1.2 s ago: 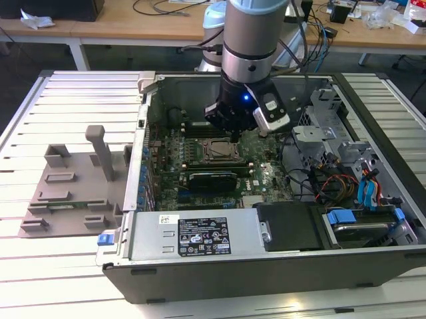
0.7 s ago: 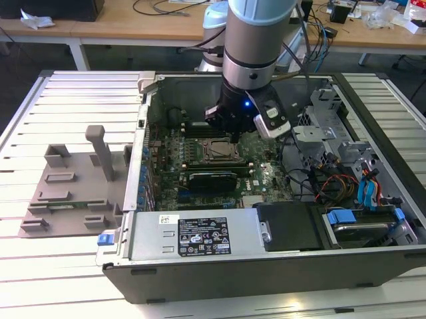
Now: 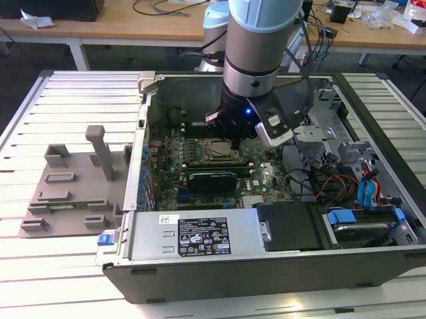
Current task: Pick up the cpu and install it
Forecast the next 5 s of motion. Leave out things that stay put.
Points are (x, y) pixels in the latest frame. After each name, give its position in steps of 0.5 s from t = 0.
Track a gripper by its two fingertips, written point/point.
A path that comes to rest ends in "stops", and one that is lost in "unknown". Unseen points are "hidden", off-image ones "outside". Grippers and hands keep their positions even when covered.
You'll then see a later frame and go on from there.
gripper: (234, 155)/(234, 155) (234, 156)/(234, 156) (234, 159)/(234, 159) (228, 161)/(227, 161) (219, 162)/(219, 162) (216, 165)/(215, 165) (214, 166)/(214, 166) (212, 167)/(212, 167) (211, 168)/(211, 168) (209, 168)/(209, 168) (204, 168)/(203, 168)

